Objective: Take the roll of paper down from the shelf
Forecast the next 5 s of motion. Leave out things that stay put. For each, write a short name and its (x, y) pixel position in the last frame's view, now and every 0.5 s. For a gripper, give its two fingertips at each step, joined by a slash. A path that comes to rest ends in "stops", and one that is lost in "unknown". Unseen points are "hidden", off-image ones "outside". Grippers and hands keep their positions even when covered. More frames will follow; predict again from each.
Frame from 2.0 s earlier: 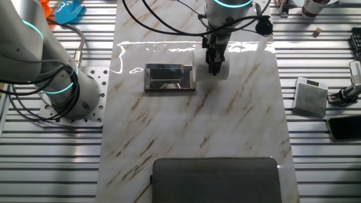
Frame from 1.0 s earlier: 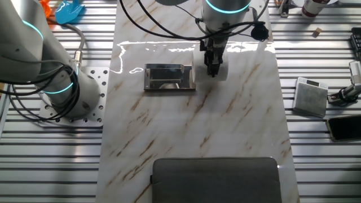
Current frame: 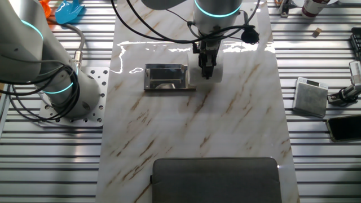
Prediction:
white paper roll: (205, 67) (203, 66) (200, 67) (196, 67) (192, 67) (188, 67) (182, 67) (175, 67) stops
gripper: (203, 55)/(205, 74) (202, 53)/(203, 73) (198, 54)/(199, 74) (195, 54)/(196, 74) (192, 54)/(192, 73) (186, 54)/(187, 74) (180, 54)/(180, 73) (174, 54)/(175, 73) stops

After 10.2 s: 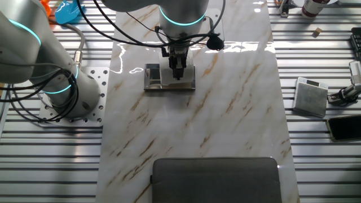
gripper: (174, 55)/(176, 75) (174, 54)/(177, 75) (174, 54)/(177, 76) (173, 50)/(177, 77) (174, 53)/(179, 80) (174, 53)/(179, 81) (174, 53)/(179, 81) (175, 53)/(180, 80) (186, 49)/(191, 77) (195, 47)/(200, 75) (192, 51)/(196, 78)

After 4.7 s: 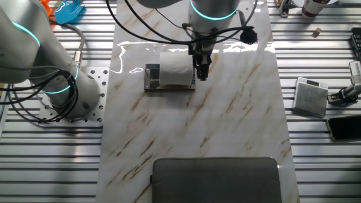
white paper roll: (176, 69) (176, 69) (176, 69) (176, 69) (176, 68) (174, 68) (171, 68) (167, 68) (162, 68) stops
gripper: (195, 48)/(200, 76) (191, 51)/(195, 78) (189, 51)/(193, 79) (188, 52)/(192, 79) (189, 55)/(192, 77) (188, 58)/(191, 74) (185, 58)/(187, 74) (181, 58)/(183, 73) (176, 57)/(178, 73) stops

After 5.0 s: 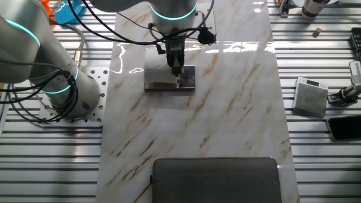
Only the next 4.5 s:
gripper: (174, 55)/(176, 71) (174, 55)/(176, 71) (173, 54)/(176, 71) (174, 51)/(178, 76) (194, 50)/(200, 77) (207, 50)/(214, 73) (207, 52)/(213, 72) (208, 56)/(212, 69) (211, 64)/(211, 65) (236, 83)/(236, 83)

